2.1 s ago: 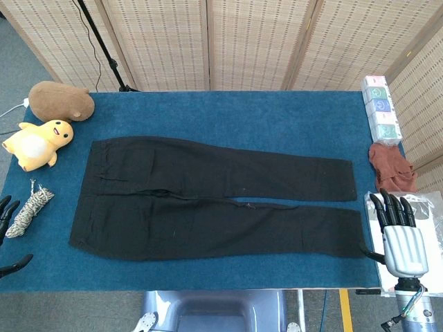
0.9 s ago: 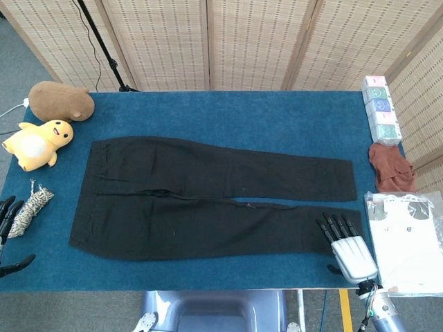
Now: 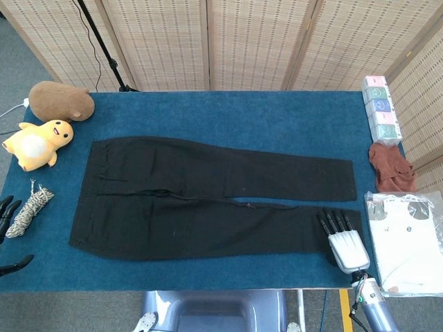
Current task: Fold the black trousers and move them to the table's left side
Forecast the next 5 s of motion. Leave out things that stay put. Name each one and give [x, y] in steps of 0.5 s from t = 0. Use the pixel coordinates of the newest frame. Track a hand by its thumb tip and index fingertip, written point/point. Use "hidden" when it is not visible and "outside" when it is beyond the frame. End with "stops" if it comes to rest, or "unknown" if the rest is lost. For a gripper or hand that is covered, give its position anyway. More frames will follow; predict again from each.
left robot hand: [33, 256]/[21, 201] [32, 257]/[20, 201] [33, 257]/[21, 202] [35, 258]/[25, 203] [42, 262]/[37, 207] [48, 263]/[51, 211] [62, 266]/[79, 221] [74, 259]/[91, 218] [78, 251]/[92, 214] [80, 243]/[92, 215] [80, 239]/[88, 220]
right robot hand: [327, 255]/[318, 216] [328, 252]/[319, 214] [328, 247]/[322, 217] [329, 243]/[327, 221] [330, 239]/[330, 223] stops

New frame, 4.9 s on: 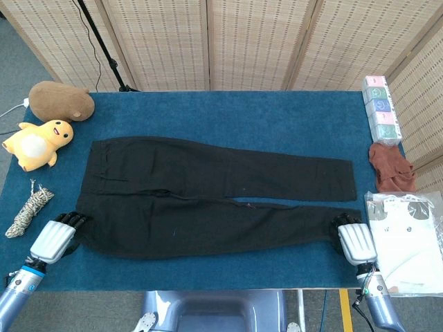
black trousers: [198, 198] [198, 198] [198, 198] [198, 194] [199, 187] [201, 181] [202, 176] stops
left robot hand: [80, 239]/[89, 219] [81, 237]/[87, 223] [80, 236]/[85, 225] [74, 225]/[79, 212] [76, 202]/[80, 189] [81, 177]/[83, 164] [93, 160]/[95, 146] [97, 153]/[99, 139] [98, 152]/[99, 139] [98, 150]/[100, 137] [94, 147]/[95, 133]
right robot hand: [333, 237]/[332, 223] [334, 237]/[333, 223] [334, 236]/[334, 223] [337, 230]/[336, 216] [335, 210]/[334, 196] [332, 188]/[332, 173] [336, 176]/[337, 163] [340, 171]/[341, 157] [339, 168]/[341, 154] [340, 173]/[345, 139] [346, 177]/[353, 134]

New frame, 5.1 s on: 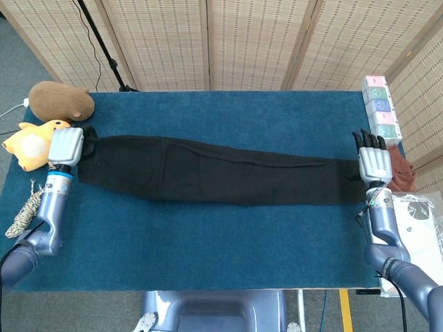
left robot hand: [93, 146]/[94, 132] [98, 150]/[99, 133] [98, 164]/[97, 121] [89, 198]/[93, 150] [87, 203]/[90, 165] [87, 201]/[91, 175] [94, 198]/[96, 172] [95, 197]/[97, 171] [95, 193]/[98, 170] [90, 185]/[96, 168] [90, 182]/[93, 170]
right robot hand: [347, 178]/[354, 133] [347, 178]/[354, 134] [348, 182]/[355, 136] [354, 202]/[359, 154] [357, 218]/[369, 172] [361, 223]/[377, 176] [360, 222]/[376, 176] stops

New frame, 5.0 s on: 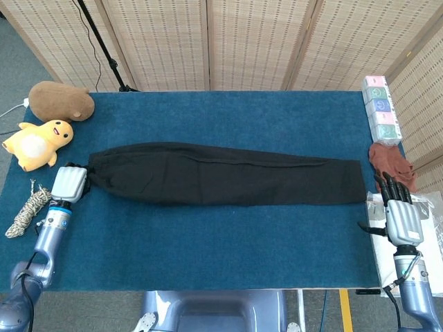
black trousers: [208, 176] [198, 182] [174, 185] [172, 179] [132, 173] [111, 175] [105, 180] [119, 185] [151, 185] [179, 184] [198, 183]
left robot hand: [90, 182]/[93, 170] [69, 186]/[73, 172] [38, 185]/[42, 173] [17, 160]/[15, 143] outside outside outside outside [93, 135]/[98, 120] [176, 135]/[182, 124] [224, 140]/[230, 129]
right robot hand: [357, 222]/[374, 175] [356, 223]/[373, 176] [353, 224]/[369, 178] [352, 225]/[368, 178] [351, 226]/[366, 179] [352, 225]/[367, 179] [352, 225]/[367, 178] [352, 224]/[367, 178] [355, 223]/[371, 177] [358, 222]/[377, 175] [362, 221]/[380, 175]

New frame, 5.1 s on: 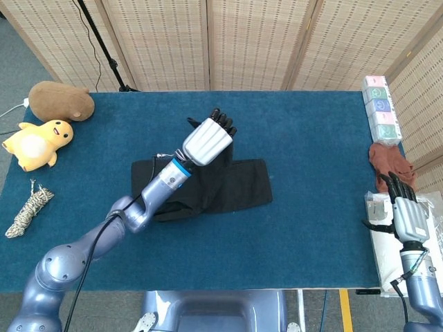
black trousers: [200, 183] [204, 188] [206, 190] [206, 190] [206, 190] [206, 190] [206, 191] [206, 192] [203, 192] [178, 195] [140, 205]
left robot hand: [229, 141]/[235, 130] [237, 153]/[254, 126] [202, 164]/[227, 129] [143, 185]/[166, 154] [128, 206]/[149, 178] [137, 207]/[154, 184] [142, 203]/[152, 189] [144, 201]/[152, 190] [142, 201]/[150, 190] [114, 203]/[122, 191] [70, 214]/[78, 202]
right robot hand: [362, 221]/[381, 175] [360, 223]/[378, 177] [356, 225]/[373, 179] [351, 227]/[364, 181] stops

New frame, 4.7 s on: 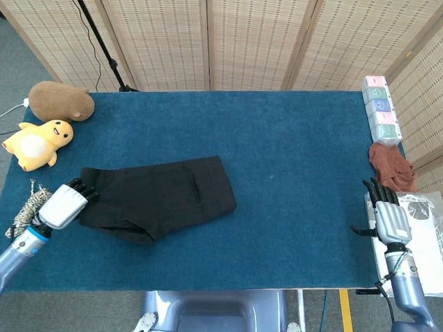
black trousers: [156, 199] [126, 210] [129, 209] [153, 205] [163, 203] [167, 203] stops
left robot hand: [89, 207]/[97, 196] [52, 221]/[61, 207] [71, 212]/[80, 199] [142, 196]/[151, 184] [183, 198]/[191, 187] [204, 201]/[222, 179] [188, 190]/[210, 160] [132, 204]/[145, 189] [118, 221]/[134, 202] [130, 221]/[144, 204] [135, 221]/[149, 205]
right robot hand: [350, 227]/[363, 181] [352, 225]/[365, 180] [353, 225]/[366, 180] [354, 225]/[368, 180] [355, 225]/[370, 180] [356, 224]/[372, 179] [354, 225]/[369, 180] [350, 227]/[364, 181] stops

